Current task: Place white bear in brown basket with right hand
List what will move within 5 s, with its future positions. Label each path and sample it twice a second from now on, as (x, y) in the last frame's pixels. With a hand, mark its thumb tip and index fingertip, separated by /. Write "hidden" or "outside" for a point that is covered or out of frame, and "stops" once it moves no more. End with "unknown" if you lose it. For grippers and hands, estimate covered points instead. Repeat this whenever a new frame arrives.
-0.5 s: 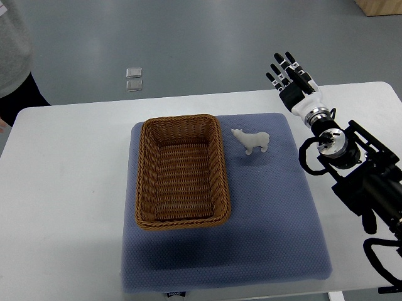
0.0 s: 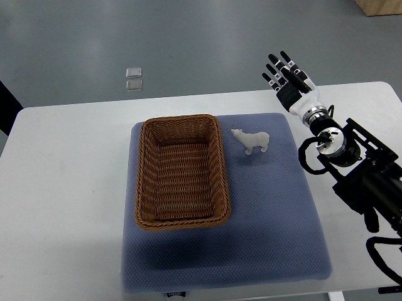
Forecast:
white toy bear: (252, 140) (252, 140) (252, 140) (252, 140) (253, 132) (255, 120) (257, 109) (211, 88) (179, 106) (182, 132) (185, 145)
right robot hand: (303, 76)/(282, 53) (280, 91)/(260, 63) (257, 106)/(237, 73) (249, 133)/(233, 103) (250, 133)/(237, 106) (251, 126)/(243, 101) (253, 119)/(249, 96) (209, 100)/(204, 73) (177, 118)/(171, 89) (179, 143)/(174, 117) (187, 154)/(178, 130)

